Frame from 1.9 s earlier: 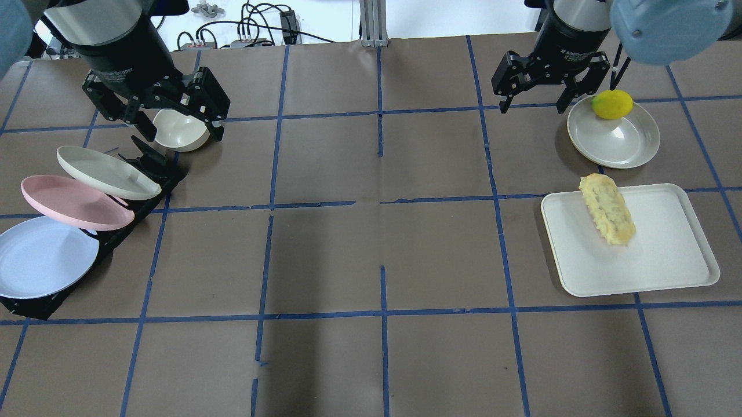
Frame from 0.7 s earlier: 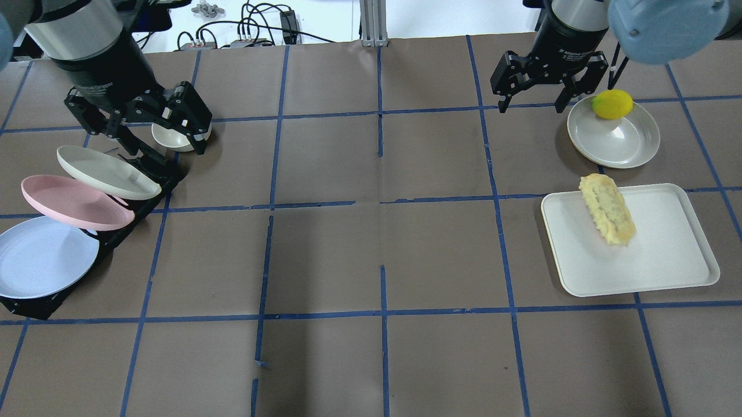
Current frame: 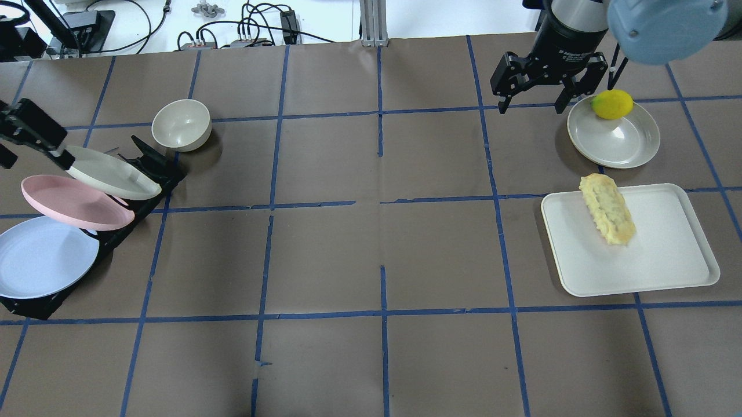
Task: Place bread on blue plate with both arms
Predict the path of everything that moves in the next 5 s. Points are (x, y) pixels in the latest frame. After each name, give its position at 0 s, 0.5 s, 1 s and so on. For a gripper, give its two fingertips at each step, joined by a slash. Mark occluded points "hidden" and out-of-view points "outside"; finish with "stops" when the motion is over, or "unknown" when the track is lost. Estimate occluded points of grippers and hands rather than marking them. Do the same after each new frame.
blue plate: (43, 257) (43, 257) (43, 257) (43, 257) (43, 257) (43, 257) (42, 258) (37, 258) (21, 260) (8, 266) (51, 252)
long yellow bread: (607, 209) (607, 209) (607, 209) (607, 209) (607, 209) (607, 209) (607, 209) (609, 210) (615, 208) (644, 175) (599, 147)
robot's left gripper: (13, 167)/(68, 168) outside outside outside outside/(11, 242) (1, 254)/(14, 252) (3, 253)/(8, 253) outside outside outside outside
robot's right gripper: (503, 110)/(555, 110) (502, 109)/(554, 110) (503, 108)/(554, 109) (503, 109)/(554, 109) (524, 112)/(574, 110) (609, 155)/(652, 150) (594, 188)/(633, 181) (587, 196)/(624, 189) (600, 194)/(611, 193) (641, 155)/(646, 155) (608, 111)/(613, 111)

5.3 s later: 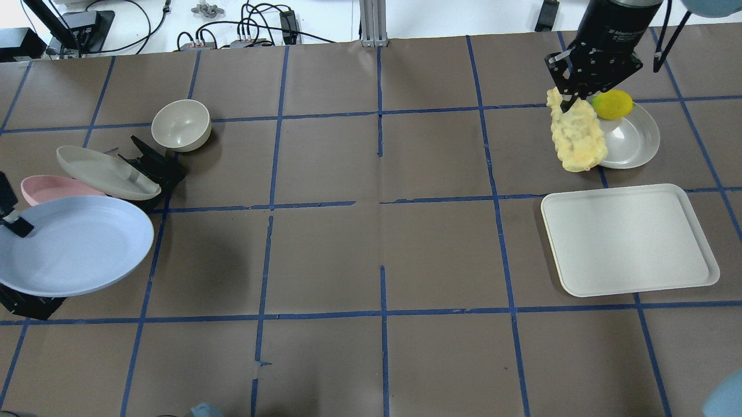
blue plate: (73, 246) (212, 215) (303, 203) (371, 194) (386, 189) stops
long yellow bread: (576, 132) (564, 145) (559, 150) (534, 152) (465, 152) (426, 161) (406, 169) stops
robot's left gripper: (24, 237)/(26, 237) (160, 208)/(163, 207) (279, 205)/(282, 205) (332, 191)/(334, 190) (336, 184)/(346, 180) (271, 163)/(311, 150) (199, 160)/(252, 158) (182, 150)/(240, 152) (181, 143)/(240, 146) (182, 135)/(240, 137) (182, 132)/(240, 134)
robot's right gripper: (566, 111)/(571, 111) (553, 124)/(558, 124) (549, 133)/(554, 133) (526, 127)/(531, 127) (446, 131)/(450, 131) (403, 143)/(407, 143) (384, 150)/(403, 148) (374, 148)/(414, 145) (398, 128)/(436, 117) (438, 101)/(476, 86) (495, 103)/(539, 93)

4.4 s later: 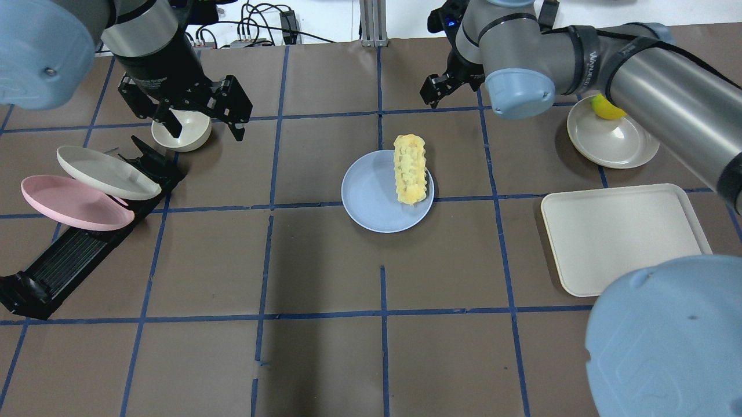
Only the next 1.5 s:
robot's right gripper: (434, 103)/(472, 88) (485, 101)/(528, 90) (530, 110)/(577, 103) (532, 111)/(580, 105)

